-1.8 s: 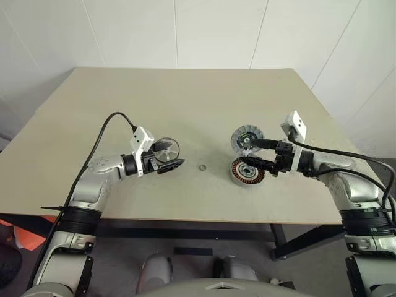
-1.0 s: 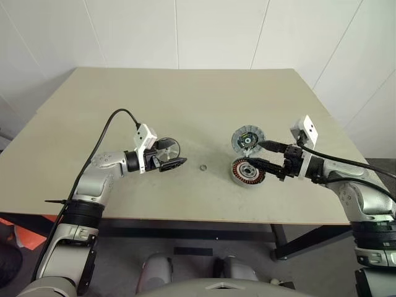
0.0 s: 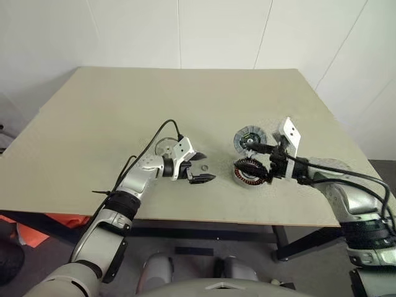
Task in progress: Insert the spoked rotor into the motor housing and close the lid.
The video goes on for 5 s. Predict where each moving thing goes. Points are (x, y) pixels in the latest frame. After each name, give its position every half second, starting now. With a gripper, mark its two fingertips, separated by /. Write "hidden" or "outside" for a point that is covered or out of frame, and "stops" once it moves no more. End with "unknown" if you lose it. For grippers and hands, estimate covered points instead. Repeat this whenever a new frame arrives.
motor housing with copper coils: (249, 173) (251, 174) (251, 174) (250, 173) (254, 172) (231, 161) (228, 177) (230, 171) stops
round lid with circuit board: (250, 140) (252, 141) (252, 141) (252, 141) (266, 142) (243, 131) (232, 144) (236, 139) stops
left gripper: (207, 157)/(216, 176) (206, 145)/(217, 163) (204, 138)/(215, 157) (199, 137)/(211, 155) (199, 137)/(211, 155) (200, 137)/(212, 154) (198, 139)/(210, 156) (197, 139)/(209, 156) (196, 148)/(207, 167) (195, 158)/(205, 178) (197, 164)/(205, 185)
right gripper: (245, 145)/(234, 164) (252, 168)/(257, 202) (265, 170)/(270, 204) (262, 174)/(267, 206) (276, 155)/(258, 186) (252, 141)/(237, 176) (245, 154)/(236, 191) (247, 148)/(238, 183) (240, 157)/(235, 185) (233, 166)/(232, 187) (227, 176)/(230, 189)

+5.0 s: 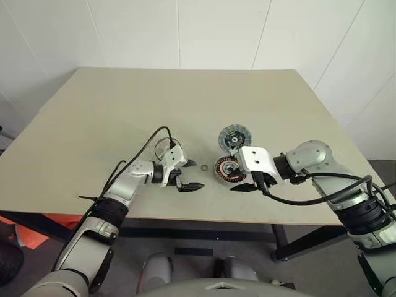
small metal ring: (204, 168) (204, 168) (206, 168) (208, 168) (209, 169) (209, 169) (209, 170) (209, 168) (207, 167) (208, 166) (211, 164)
left gripper: (197, 164)/(205, 185) (206, 160)/(215, 179) (205, 157)/(214, 177) (204, 155)/(213, 174) (205, 158)/(216, 176) (206, 158)/(217, 178) (207, 159)/(216, 174) (208, 161)/(214, 171) (208, 163)/(212, 169) (209, 163)/(212, 167) (212, 161)/(215, 165)
right gripper: (227, 176)/(230, 189) (229, 176)/(231, 189) (231, 178)/(233, 191) (233, 180)/(235, 192) stops

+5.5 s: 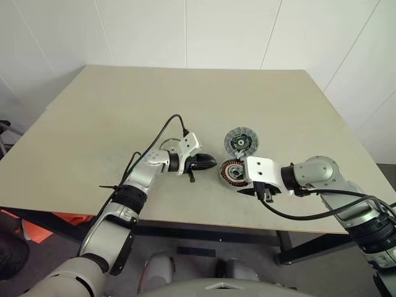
small metal ring: (214, 162) (224, 163) (232, 165) (237, 169) (239, 173) (239, 173) (239, 173) (238, 173) stops
left gripper: (215, 160)/(217, 163) (225, 160)/(226, 165) (233, 162)/(234, 167) (238, 166)/(239, 171) (240, 170)/(240, 175) (240, 171)/(240, 176) (239, 170)/(240, 176) (238, 165)/(240, 177) (232, 152)/(238, 166) (207, 142)/(213, 154) (187, 141)/(191, 153)
right gripper: (236, 178)/(237, 191) (246, 177)/(247, 189) (260, 175)/(259, 187) (263, 174)/(262, 186) (262, 175)/(261, 188) (263, 177)/(261, 189) (263, 178)/(262, 190) (263, 177)/(262, 190) (251, 166)/(249, 177) (241, 160)/(239, 166) (238, 163)/(236, 166)

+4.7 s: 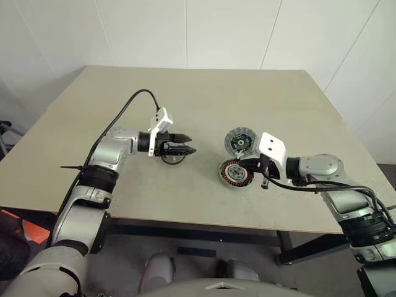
motor housing with copper coils: (236, 174) (235, 173) (230, 171) stops
left gripper: (192, 139)/(197, 150) (183, 143)/(187, 155) (185, 145)/(190, 155) stops
right gripper: (239, 161)/(238, 164) (237, 165)/(236, 168) (228, 166)/(226, 169) (225, 167)/(224, 170) (224, 169)/(222, 172) (221, 158)/(220, 160) (225, 169)/(225, 172) (225, 162)/(224, 165) (223, 160)/(222, 163) (220, 157)/(219, 159) (224, 157)/(222, 159)

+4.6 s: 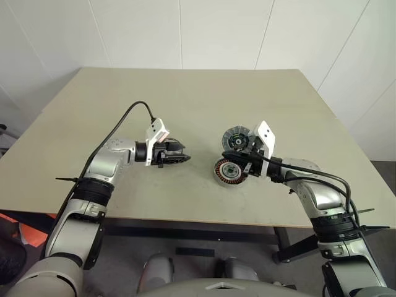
right gripper: (223, 152)/(222, 155) (224, 159)/(223, 161) (226, 165)/(224, 167) (229, 161)/(228, 164) (228, 157)/(226, 159) (229, 170)/(228, 173) (228, 171)/(227, 173) (226, 170)/(225, 173) (226, 169)/(224, 172) (227, 164)/(225, 167) (226, 162)/(224, 165)

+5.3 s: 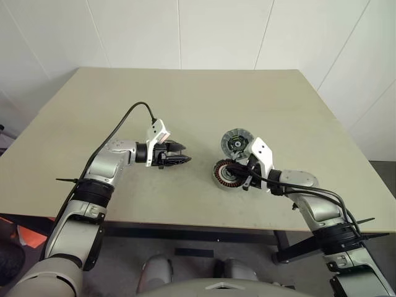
spoked rotor: (169, 153) (169, 153) (169, 153) (169, 153) (169, 153) (169, 153) (169, 153) (168, 152) (177, 149) stops
left gripper: (186, 148)/(192, 159) (186, 148)/(192, 159) (186, 148)/(192, 159) (186, 148)/(192, 159) (186, 148)/(192, 159) (185, 148)/(191, 159) (145, 137)/(152, 146) (154, 155)/(159, 163) (163, 152)/(168, 158) (170, 156)/(175, 160) (172, 157)/(177, 160)
right gripper: (226, 166)/(225, 168) (226, 160)/(225, 162) (223, 171)/(222, 174) (229, 148)/(228, 151) (229, 156)/(228, 159) (227, 170)/(226, 173) (222, 154)/(220, 157) (230, 154)/(228, 157) (229, 160)/(228, 163) (230, 167)/(229, 170) (231, 170)/(230, 173)

